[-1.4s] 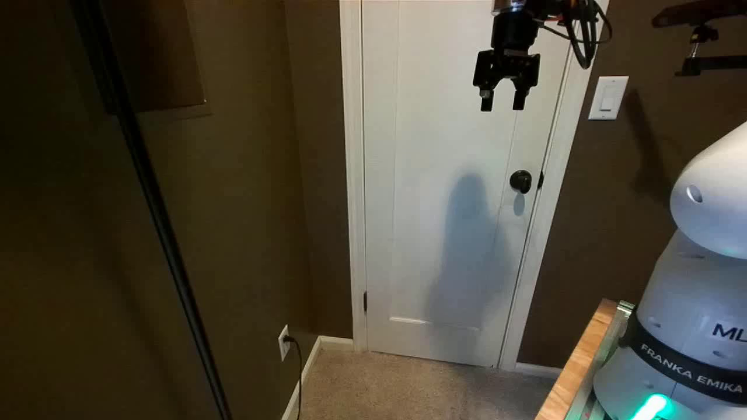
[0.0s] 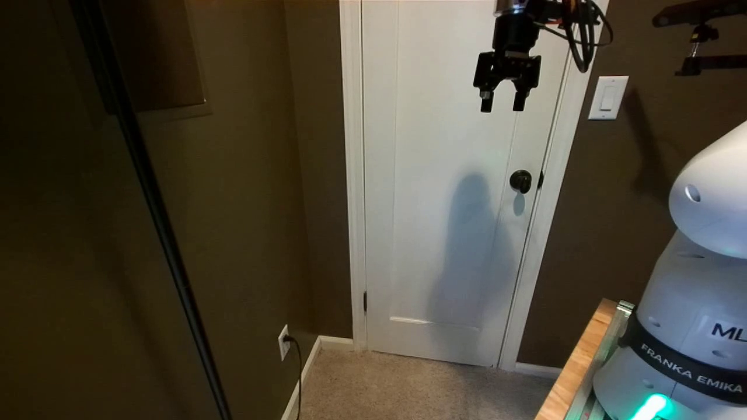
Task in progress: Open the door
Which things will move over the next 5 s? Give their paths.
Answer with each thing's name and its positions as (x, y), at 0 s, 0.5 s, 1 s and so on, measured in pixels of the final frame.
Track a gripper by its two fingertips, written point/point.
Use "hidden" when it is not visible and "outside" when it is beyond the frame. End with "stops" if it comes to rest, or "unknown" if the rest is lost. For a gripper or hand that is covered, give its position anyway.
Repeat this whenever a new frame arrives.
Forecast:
gripper: (518, 111)/(488, 112) (535, 125)/(503, 125) (547, 138)/(513, 138) (554, 152)/(521, 155) (553, 155)/(522, 160) (549, 156)/(518, 160) (541, 163)/(511, 164) (540, 171)/(511, 172) (540, 177)/(512, 178) (536, 184)/(514, 185) (530, 187)/(517, 187)

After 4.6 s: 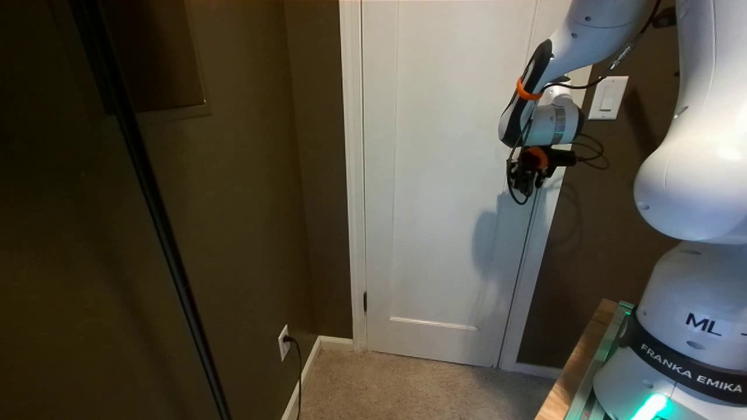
white door with dark knob: (449, 167) (449, 167) (449, 167) (449, 167) (449, 167) (449, 167) (452, 169) (456, 172) (458, 175) stops
gripper: (535, 185)/(515, 186) (530, 187)/(517, 187) (530, 185)/(518, 187) (530, 183)/(518, 187) (529, 181)/(519, 188) (529, 181)/(520, 189) (530, 183)/(520, 191) (533, 190)/(522, 197) (533, 199)/(520, 205) (546, 203)/(515, 215) (533, 204)/(501, 216)

